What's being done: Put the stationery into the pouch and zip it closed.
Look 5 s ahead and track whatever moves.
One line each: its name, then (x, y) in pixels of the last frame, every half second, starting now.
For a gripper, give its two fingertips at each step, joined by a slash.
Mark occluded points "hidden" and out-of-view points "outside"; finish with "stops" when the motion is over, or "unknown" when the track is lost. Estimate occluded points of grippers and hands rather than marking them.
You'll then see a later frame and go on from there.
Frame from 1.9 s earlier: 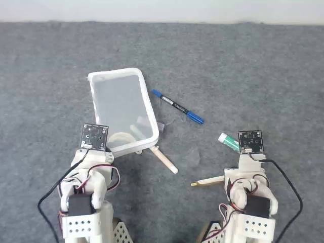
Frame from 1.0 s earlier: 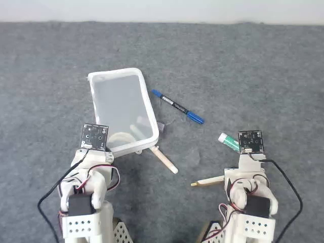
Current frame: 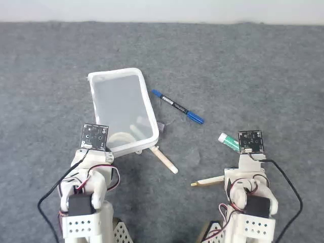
left gripper: (95, 155)/(98, 155) (95, 155)/(98, 155) (95, 155)/(98, 155) (95, 155)/(98, 155) (95, 155)/(98, 155) (85, 152)/(91, 153) (80, 147)/(103, 153) (83, 146)/(117, 156) (85, 143)/(119, 155) (87, 138)/(121, 151) (87, 141)/(125, 157)

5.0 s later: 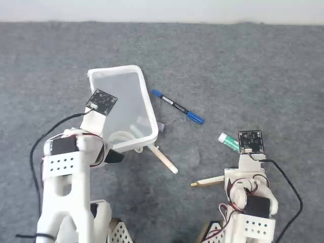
white mesh zipper pouch: (123, 108) (121, 108) (120, 108) (120, 107) (118, 95) (120, 79) (120, 78) stops
left gripper: (87, 141)/(125, 157) (88, 135)/(121, 144) (85, 125)/(116, 123) (84, 139)/(118, 153) (90, 129)/(106, 133) (91, 109)/(112, 108) (87, 107)/(112, 108) (84, 104)/(112, 108) (71, 108)/(104, 110) (67, 125)/(101, 119) (69, 130)/(102, 122)
right gripper: (243, 163)/(247, 164) (243, 163)/(247, 164) (243, 163)/(247, 164) (243, 163)/(247, 164) (243, 163)/(247, 164) (243, 163)/(247, 164) (243, 163)/(247, 164) (243, 163)/(247, 164) (246, 163)/(250, 164) (243, 158)/(247, 158) (211, 142)/(219, 141)

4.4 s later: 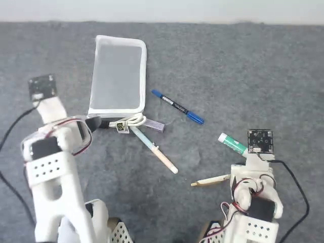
white mesh zipper pouch: (118, 77) (118, 77) (118, 77) (118, 77) (118, 77) (118, 77) (120, 78) (126, 79) (132, 81) (138, 89) (143, 100)
pastel blue and peach pen: (154, 149) (154, 149) (154, 149) (154, 149) (154, 149) (154, 149) (155, 150) (157, 150) (159, 151) (161, 153) (162, 154)
small purple eraser: (151, 124) hidden hidden hidden hidden hidden hidden hidden (160, 129) hidden hidden
left gripper: (67, 124)/(101, 118) (69, 129)/(102, 121) (70, 134)/(103, 125) (72, 139)/(104, 129) (71, 140)/(103, 128) (70, 140)/(102, 128) stops
right gripper: (249, 161)/(253, 161) (217, 145)/(225, 145) (186, 129)/(197, 128) (154, 113)/(170, 111) (150, 117)/(162, 115) (146, 122)/(154, 120) (149, 124)/(155, 122) (163, 125)/(169, 122) (178, 125)/(183, 122) (174, 129)/(179, 125) (172, 137)/(187, 124)

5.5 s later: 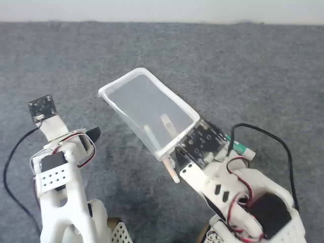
white mesh zipper pouch: (149, 112) (149, 112) (149, 112) (149, 112) (149, 112) (148, 111) (147, 107) (147, 101) (147, 95) (146, 95) (143, 92)
left gripper: (68, 141)/(100, 128) (68, 141)/(100, 128) (68, 141)/(100, 128) (68, 141)/(100, 128) (68, 141)/(100, 128) (68, 141)/(100, 128) (72, 136)/(105, 128) (84, 129)/(120, 127) (99, 122)/(139, 125) (104, 121)/(148, 122) (105, 120)/(145, 119)
right gripper: (175, 147)/(204, 120) (173, 153)/(200, 129) (171, 159)/(196, 137) (171, 160)/(192, 142) (172, 160)/(183, 150) (171, 152)/(177, 147) (169, 143)/(174, 139) (165, 133)/(171, 128) (162, 124)/(168, 119) stops

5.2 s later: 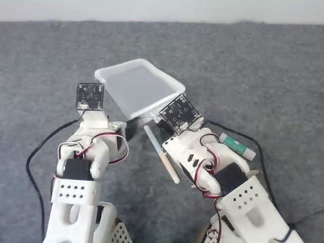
white mesh zipper pouch: (140, 90) (132, 88) (130, 88) (130, 88) (130, 88) (136, 90) (142, 94) (141, 92) (140, 90) (139, 88) (137, 87)
left gripper: (104, 119)/(139, 118) (104, 119)/(117, 117) (104, 118)/(111, 116) (104, 118)/(111, 116) (103, 118)/(110, 116) (99, 118)/(107, 116) (97, 120)/(108, 118) (113, 130)/(146, 133) (119, 129)/(144, 131) (116, 125)/(140, 125) (112, 122)/(137, 119)
right gripper: (161, 125)/(167, 120) (158, 136)/(177, 120) (149, 143)/(173, 126) (146, 147)/(166, 133) (155, 141)/(164, 135) (173, 132)/(178, 129) (189, 125)/(195, 122) (182, 125)/(187, 122) (179, 122)/(184, 118) (173, 122)/(179, 118) (166, 127)/(171, 123)

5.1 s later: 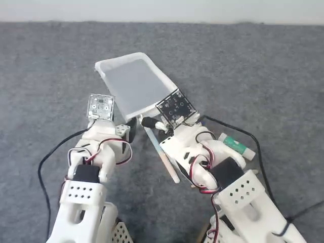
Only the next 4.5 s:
white mesh zipper pouch: (137, 87) (136, 87) (137, 90) (138, 92) (145, 93) (150, 95) (151, 101) (146, 107) (141, 108) (137, 108)
left gripper: (111, 121)/(136, 117) (111, 119)/(119, 117) (107, 120)/(113, 119) (107, 121)/(113, 120) (107, 121)/(117, 119) (105, 120)/(124, 117) (107, 121)/(118, 120) (105, 122)/(112, 121) (102, 122)/(109, 122) (99, 123)/(105, 122)
right gripper: (164, 129)/(169, 125) (164, 129)/(169, 125) (179, 124)/(185, 120) (194, 121)/(200, 117) (200, 122)/(206, 118) (197, 126)/(204, 122) (200, 129)/(207, 126) (206, 127)/(227, 118) (209, 127)/(233, 117) (213, 127)/(235, 117)

